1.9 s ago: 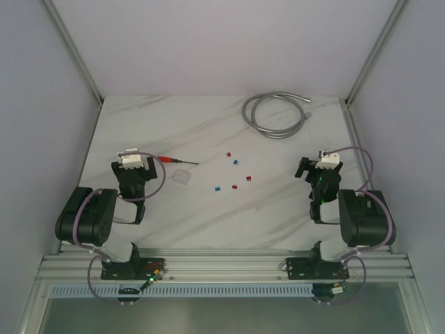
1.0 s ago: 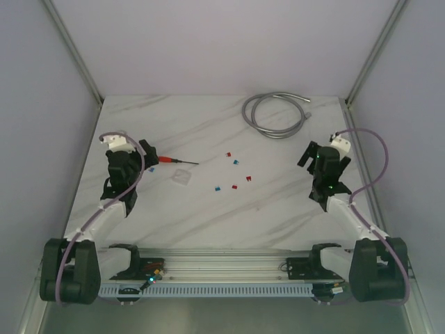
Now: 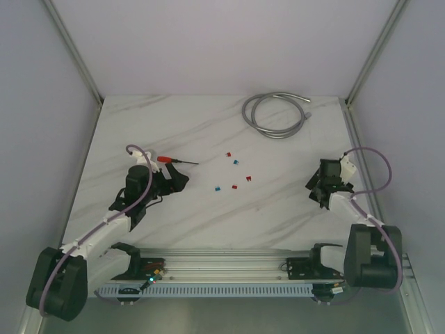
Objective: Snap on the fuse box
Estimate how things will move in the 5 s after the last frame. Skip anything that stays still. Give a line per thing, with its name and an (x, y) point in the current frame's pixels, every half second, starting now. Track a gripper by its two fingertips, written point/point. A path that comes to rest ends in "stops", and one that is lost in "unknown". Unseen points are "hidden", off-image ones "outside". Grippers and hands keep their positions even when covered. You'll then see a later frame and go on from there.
black fuse box: (321, 194) (318, 191) (312, 186) (303, 183) (287, 185) (277, 188) (273, 190) (257, 197) (232, 204) (228, 207) (228, 207)
robot's left gripper: (170, 181)/(187, 177) (171, 182)/(188, 178) (170, 183)/(188, 179) (169, 181)/(186, 176) (169, 181)/(186, 176) (169, 182)/(186, 176) (170, 182)/(187, 177) (173, 186)/(190, 181) (174, 187)/(190, 181) (170, 185)/(187, 179) (162, 187)/(178, 178)
robot's right gripper: (315, 186)/(331, 198) (300, 183)/(313, 189) (306, 171)/(325, 179) (294, 178)/(313, 183) (277, 184)/(295, 186) (273, 181)/(293, 180) (267, 187)/(283, 185) (257, 194)/(270, 192) (226, 203)/(239, 200) (220, 193)/(237, 188) (215, 190)/(224, 186)

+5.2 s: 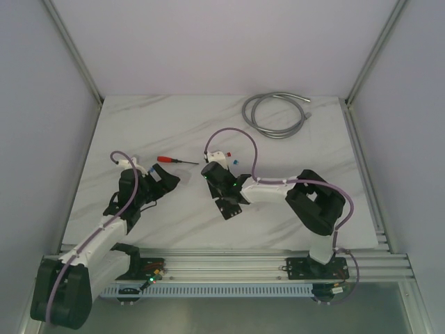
robot's left gripper: (163, 188)/(178, 178) (164, 188)/(180, 179) (166, 190)/(181, 181) (166, 190)/(181, 181) (178, 189)/(191, 182) (199, 183)/(207, 178) (209, 183)/(214, 180) (215, 181)/(216, 180) (216, 179)/(216, 179) (213, 169)/(213, 169) (215, 164)/(215, 164)
robot's right gripper: (214, 188)/(223, 185) (215, 188)/(221, 186) (215, 189)/(221, 186) (216, 189)/(221, 187) (218, 190)/(222, 189) (218, 184)/(222, 182) (213, 183)/(217, 181) (213, 184)/(216, 182) (213, 183)/(218, 180) (221, 174)/(228, 173) (220, 170)/(223, 170)

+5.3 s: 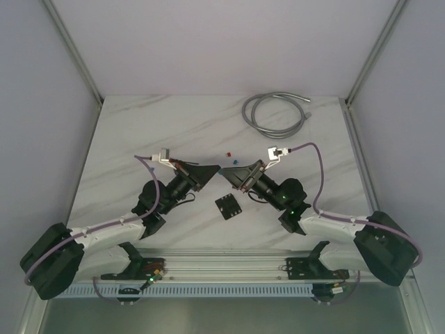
robot's left gripper: (219, 165)/(219, 165) (218, 165)/(218, 165) (217, 164)/(217, 164) (204, 173)/(209, 169) (188, 188)/(202, 182) (179, 197)/(195, 188) (176, 197)/(191, 188) stops
robot's right gripper: (220, 169)/(222, 169) (220, 169)/(221, 169) (219, 169)/(220, 169) (221, 176)/(222, 176) (226, 191)/(227, 191) (226, 199)/(228, 199) stops

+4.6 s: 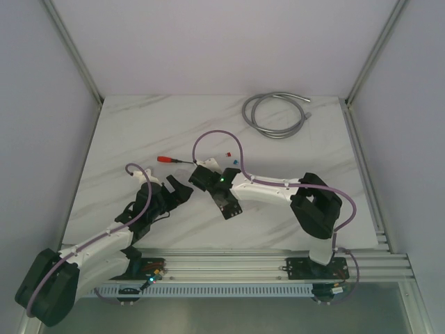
robot's left gripper: (175, 197)/(191, 189) (175, 197)/(191, 189) (176, 198)/(191, 189) (176, 198)/(192, 190) (177, 201)/(193, 192) (179, 202)/(194, 194) (179, 202)/(195, 194) (179, 202)/(195, 194) (181, 203)/(197, 195) (182, 203)/(198, 196) (186, 205)/(201, 198)

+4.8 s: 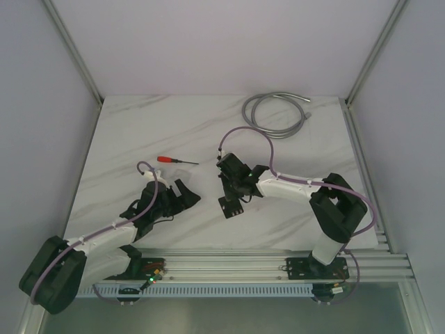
robot's left gripper: (184, 204)/(199, 197) (190, 205)/(205, 199) (200, 209)/(213, 205) (207, 209)/(219, 204) (213, 209)/(225, 205) (217, 209)/(227, 204) (219, 209)/(228, 206) (219, 210)/(228, 206) (215, 208)/(224, 204) (215, 209)/(223, 205) (219, 206)/(226, 204)

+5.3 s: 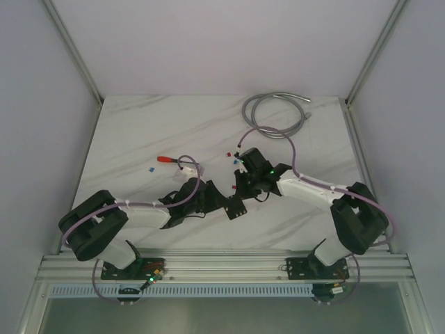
robot's left gripper: (222, 203)/(229, 201) (223, 201)/(229, 199) (224, 199)/(230, 197) (227, 199)/(231, 198) (227, 199)/(230, 199) (220, 203)/(226, 201) (200, 189)/(214, 183) (183, 192)/(200, 184) stops
robot's right gripper: (236, 198)/(237, 198) (231, 199)/(233, 198) (231, 201)/(232, 201) (232, 202)/(232, 202) (232, 203)/(232, 203) (230, 203)/(231, 202) (232, 176)/(241, 173) (234, 164)/(243, 158) (230, 164)/(236, 158) stops

